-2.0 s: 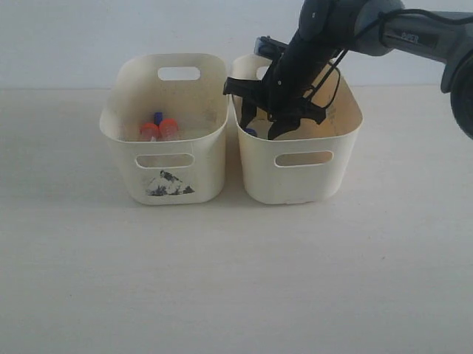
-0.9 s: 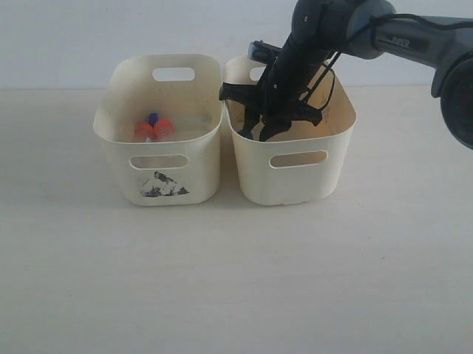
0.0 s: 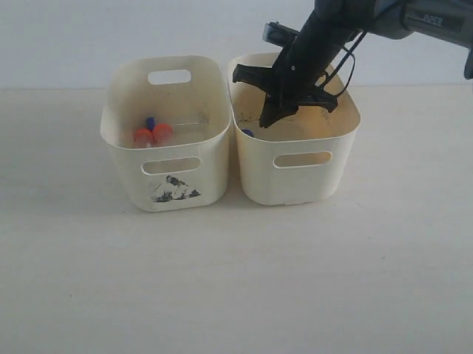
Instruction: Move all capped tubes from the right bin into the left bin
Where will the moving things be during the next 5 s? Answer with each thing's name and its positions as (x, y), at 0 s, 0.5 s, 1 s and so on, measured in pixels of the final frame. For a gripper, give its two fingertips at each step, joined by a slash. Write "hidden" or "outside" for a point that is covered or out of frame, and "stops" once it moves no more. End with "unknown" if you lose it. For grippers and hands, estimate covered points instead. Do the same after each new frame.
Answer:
clear tube with blue cap: (253, 145) (253, 145) hidden hidden hidden (257, 143) (256, 144) (255, 145) hidden hidden (266, 117)
cream bin with black mark: (167, 133) (167, 133) (161, 134) (157, 134) (154, 135) stops
plain cream bin: (293, 129) (293, 129) (290, 129) (287, 128) (284, 128) (294, 129) (293, 129) (288, 129) (285, 128) (284, 127) (290, 130)
robot's right gripper: (262, 122)/(262, 122) (251, 119)/(251, 119) (238, 137)/(264, 145) (242, 149)/(270, 156) (247, 151)/(261, 155) (262, 131)/(262, 131) (247, 123)/(256, 126) (239, 141)/(269, 149) (242, 148)/(258, 153) (242, 146)/(258, 151) (250, 119)/(266, 123)

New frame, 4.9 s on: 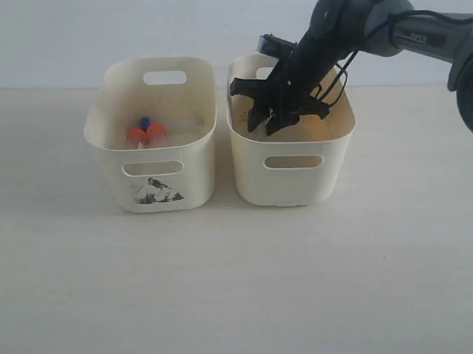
clear tube with blue cap: (261, 133) (257, 64) (168, 48) hidden hidden hidden hidden hidden hidden hidden hidden
robot's right gripper: (248, 125)/(265, 129) (255, 26)/(273, 36) (151, 35)/(173, 46) (150, 69)/(156, 72) outside outside outside (300, 79)/(300, 79) outside outside outside

